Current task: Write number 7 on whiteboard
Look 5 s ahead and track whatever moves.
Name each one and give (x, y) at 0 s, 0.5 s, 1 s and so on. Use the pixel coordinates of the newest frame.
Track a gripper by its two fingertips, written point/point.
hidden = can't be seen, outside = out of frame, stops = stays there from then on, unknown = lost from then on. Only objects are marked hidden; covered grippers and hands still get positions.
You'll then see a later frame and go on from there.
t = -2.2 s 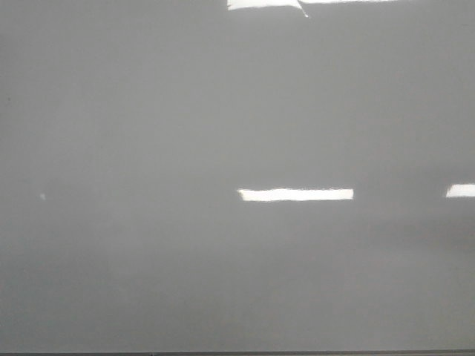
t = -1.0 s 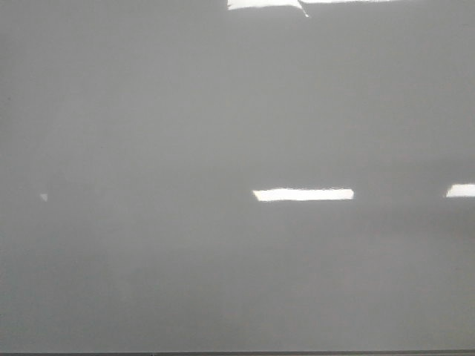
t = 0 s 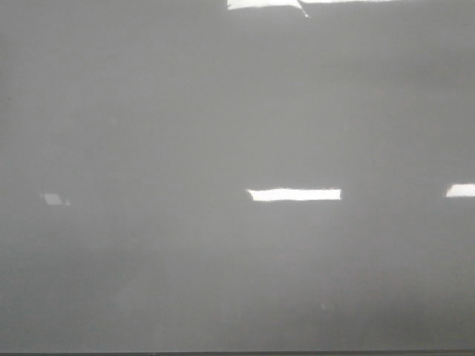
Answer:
whiteboard marker with red magnet: hidden hidden hidden hidden hidden hidden hidden (62, 34) (185, 94) (207, 109) (209, 110)
left gripper: outside outside outside outside outside outside outside outside (145, 170)/(164, 149) (165, 186)/(185, 166) (167, 188)/(187, 167)
right gripper: outside outside outside outside outside outside outside outside (463, 74)/(459, 44) (330, 112)/(307, 86) (265, 107)/(241, 84)

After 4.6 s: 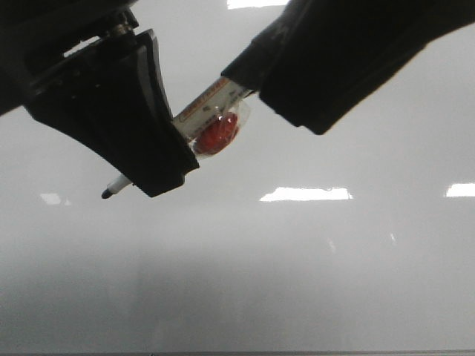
whiteboard marker with red magnet: (209, 109) (209, 110) (300, 69) (395, 26) (430, 1) (399, 19) (424, 38) (448, 55) (441, 45) (435, 35) (429, 37)
left gripper: (166, 187)/(186, 167) (167, 188)/(187, 168) (81, 127)/(103, 103) (25, 87)/(47, 60) outside outside outside outside outside outside (389, 81)/(425, 38)
right gripper: (301, 121)/(273, 95) (257, 104)/(234, 81) (345, 60)/(321, 41) (407, 31)/(381, 15) (472, 1)/(466, 0) (428, 19)/(421, 8) (444, 43)/(438, 28) (465, 71)/(464, 56) outside outside outside

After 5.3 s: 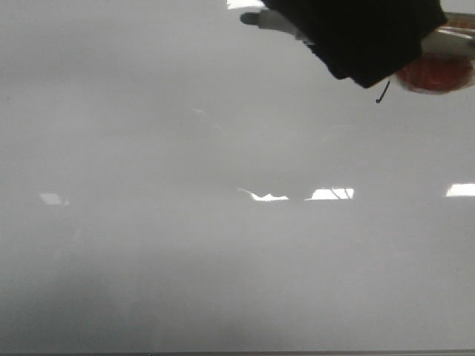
whiteboard marker with red magnet: (425, 40) (316, 84) hidden hidden hidden (0, 92) (0, 90) stops
left gripper: (393, 70)/(425, 33) (275, 102)/(299, 75) outside outside outside outside outside outside outside outside outside
right gripper: outside (469, 43)/(459, 26) (472, 41)/(457, 19) (474, 39)/(455, 13) (474, 39)/(455, 13) (474, 39)/(454, 13) outside outside outside outside outside

